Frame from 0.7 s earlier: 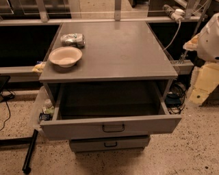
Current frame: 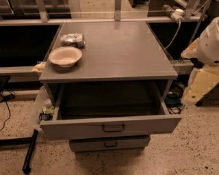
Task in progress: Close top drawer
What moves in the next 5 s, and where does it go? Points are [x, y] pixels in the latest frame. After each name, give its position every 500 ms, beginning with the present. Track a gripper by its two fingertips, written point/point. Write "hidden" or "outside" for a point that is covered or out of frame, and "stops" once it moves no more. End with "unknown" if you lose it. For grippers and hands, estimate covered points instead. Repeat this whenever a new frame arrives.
gray top drawer with black handle: [111, 110] [111, 110] [111, 110] [111, 110] [111, 110] [111, 110] [111, 110] [111, 107] [110, 103] [110, 98] [109, 95]
robot gripper with yellow fingers: [181, 55]/[185, 102] [172, 82]/[175, 112] [162, 108]/[164, 122] [155, 127]/[156, 131] [153, 132]/[154, 135] [150, 136]/[151, 139] [147, 133]/[147, 136] [144, 123]/[144, 126] [141, 113]/[142, 117] [140, 105]/[140, 108] [138, 103]/[139, 106]

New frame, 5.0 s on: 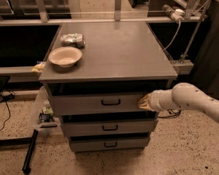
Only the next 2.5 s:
robot gripper with yellow fingers: [138, 103]/[139, 106] [140, 105]/[140, 109] [143, 111]/[143, 114] [146, 116]/[147, 119] [158, 113]/[159, 116] [193, 96]/[194, 100]

